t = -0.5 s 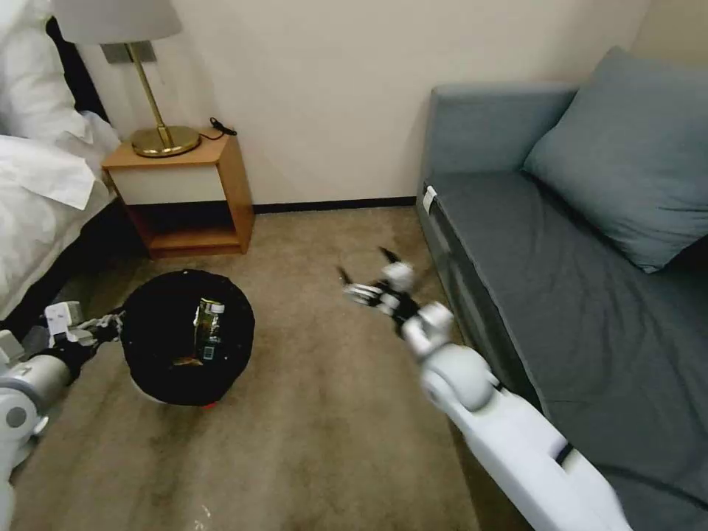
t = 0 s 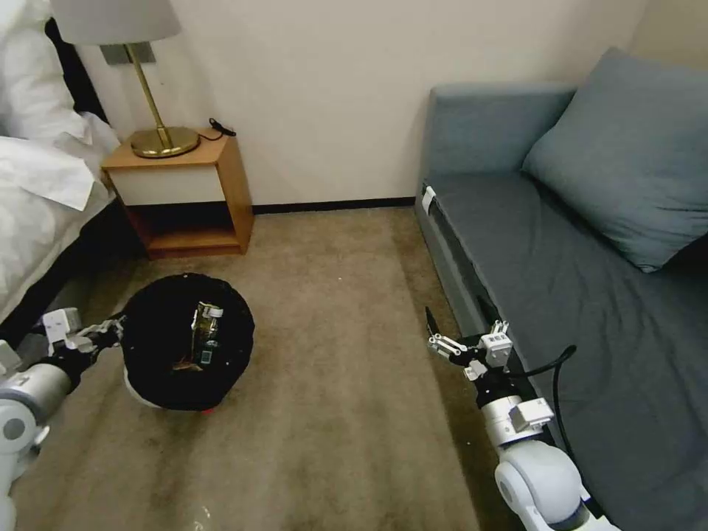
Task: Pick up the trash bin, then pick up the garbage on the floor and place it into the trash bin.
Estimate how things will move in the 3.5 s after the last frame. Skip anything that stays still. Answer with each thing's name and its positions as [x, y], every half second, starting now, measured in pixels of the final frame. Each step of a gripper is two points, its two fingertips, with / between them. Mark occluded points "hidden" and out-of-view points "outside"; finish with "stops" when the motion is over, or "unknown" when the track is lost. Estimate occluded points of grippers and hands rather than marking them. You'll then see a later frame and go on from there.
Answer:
trash bin with black liner: [187, 343] [175, 360] [162, 377] [145, 394] [133, 398] stops
shiny snack wrapper: [205, 335] [194, 348] [183, 360] [168, 373] [152, 381] stops
robot's left gripper: [129, 311]/[131, 310] [143, 334]/[145, 333] [128, 368]/[129, 367] [70, 394]/[71, 393] [48, 415]/[66, 405] [14, 370]/[65, 350] [78, 315]/[149, 313] [144, 340]/[210, 343]

